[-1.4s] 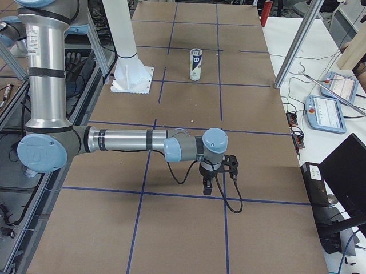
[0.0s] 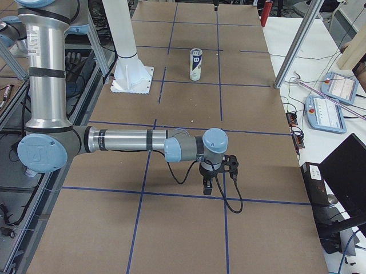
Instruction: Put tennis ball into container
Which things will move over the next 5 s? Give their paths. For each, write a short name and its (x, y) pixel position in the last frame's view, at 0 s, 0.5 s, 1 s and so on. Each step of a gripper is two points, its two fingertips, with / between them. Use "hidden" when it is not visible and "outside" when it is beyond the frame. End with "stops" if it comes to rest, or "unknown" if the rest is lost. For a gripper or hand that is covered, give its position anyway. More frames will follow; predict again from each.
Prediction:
left gripper: (216, 11)/(216, 8) (211, 25)/(211, 22) (206, 40)/(206, 36) (202, 51)/(202, 47) (200, 53)/(200, 50) (199, 56)/(199, 52) (198, 57)/(198, 54) (197, 56)/(197, 53) (197, 51)/(197, 48) (198, 36)/(198, 33) (199, 26)/(199, 22)

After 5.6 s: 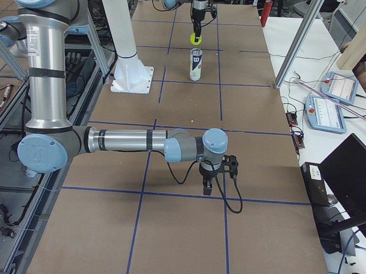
yellow tennis ball: (196, 39) (199, 43) (199, 45) (198, 46) (197, 51) (196, 55) stops
left gripper: (196, 41)/(196, 37) (199, 46)/(199, 42) (201, 47)/(201, 43) (199, 48)/(199, 44) (198, 49)/(198, 45) (197, 47)/(197, 42) (197, 41)/(197, 37) outside outside outside outside

